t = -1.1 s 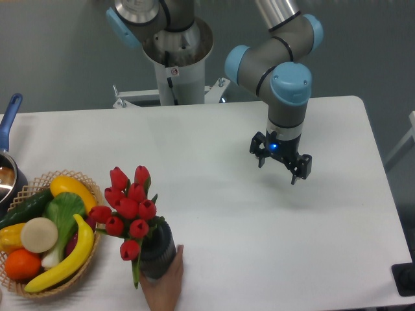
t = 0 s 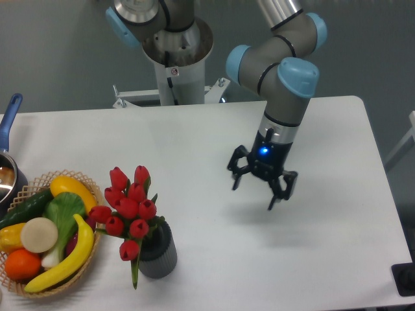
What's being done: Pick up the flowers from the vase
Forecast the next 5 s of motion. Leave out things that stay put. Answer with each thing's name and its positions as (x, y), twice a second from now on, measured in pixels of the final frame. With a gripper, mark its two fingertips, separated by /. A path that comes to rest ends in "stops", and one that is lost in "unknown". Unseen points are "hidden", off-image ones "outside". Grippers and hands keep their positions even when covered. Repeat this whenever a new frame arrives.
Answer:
red tulip bouquet: (130, 214) (130, 214) (130, 214) (130, 214) (124, 215) (119, 214) (130, 200) (130, 185) (138, 164) (206, 162) (258, 177)
dark gray ribbed vase: (156, 249) (156, 249) (156, 249) (156, 249) (151, 246) (147, 242) (148, 238) stops
gripper: (270, 207)/(236, 189) (223, 220)/(191, 195) (181, 222)/(153, 192) (163, 239)/(137, 207) (143, 243)/(122, 212) (124, 228)/(124, 228) (132, 216)/(132, 216) (129, 202)/(129, 202) (122, 186)/(122, 186) (196, 182)/(196, 182) (302, 199)/(302, 199)

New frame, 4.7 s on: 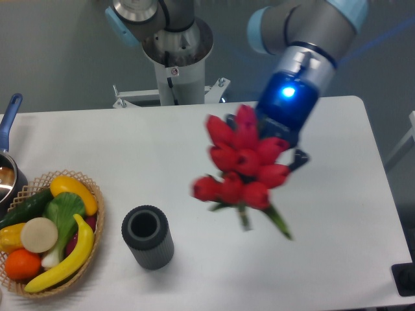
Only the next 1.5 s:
red tulip bouquet: (244, 167) (264, 182) (285, 198) (296, 207)
gripper: (241, 191)/(241, 191) (308, 203)/(308, 203) (307, 205)/(307, 205) (302, 197)/(302, 197)

